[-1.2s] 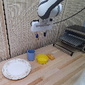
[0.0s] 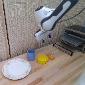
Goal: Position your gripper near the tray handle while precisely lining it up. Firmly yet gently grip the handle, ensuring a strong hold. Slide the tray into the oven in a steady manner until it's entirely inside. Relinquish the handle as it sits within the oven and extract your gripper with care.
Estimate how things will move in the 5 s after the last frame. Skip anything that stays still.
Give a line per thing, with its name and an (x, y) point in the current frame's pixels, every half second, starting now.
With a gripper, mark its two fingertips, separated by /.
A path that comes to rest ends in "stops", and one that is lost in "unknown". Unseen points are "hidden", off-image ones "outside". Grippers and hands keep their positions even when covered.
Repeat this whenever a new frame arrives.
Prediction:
gray ribbed metal oven tray: (72, 40) (72, 40) (72, 40) (72, 40) (72, 40) (72, 40) (72, 40) (72, 40) (73, 40) (73, 40) (75, 38)
gripper: (50, 37)/(44, 41) (53, 37)/(48, 42) (58, 36)/(53, 42) (62, 36)/(58, 42) (63, 38)/(59, 43) (65, 38)/(61, 44) (68, 39)/(64, 44) (69, 40)/(65, 45) (70, 42)/(68, 44) (69, 41)/(68, 43) (71, 38)/(70, 40)

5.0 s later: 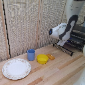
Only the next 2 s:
gray ribbed metal oven tray: (75, 38) (77, 39) (78, 38) (79, 37) (80, 37)
gripper: (71, 38)/(70, 40) (72, 39)/(71, 41) (75, 38)/(74, 40) (77, 38)/(76, 39) unknown

